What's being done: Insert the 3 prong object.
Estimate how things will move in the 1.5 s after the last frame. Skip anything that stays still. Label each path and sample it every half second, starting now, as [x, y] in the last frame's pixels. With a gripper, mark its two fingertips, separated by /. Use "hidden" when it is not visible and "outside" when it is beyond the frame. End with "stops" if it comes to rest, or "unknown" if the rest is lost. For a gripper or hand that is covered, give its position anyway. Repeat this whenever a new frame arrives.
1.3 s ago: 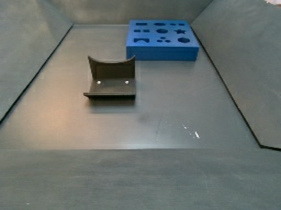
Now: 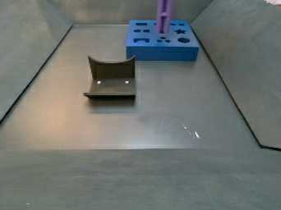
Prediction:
purple three-prong peg: [165, 4] [167, 10] [167, 12] [166, 19]
robot gripper: outside outside [157, 0]/[180, 0] [156, 9]/[178, 9]

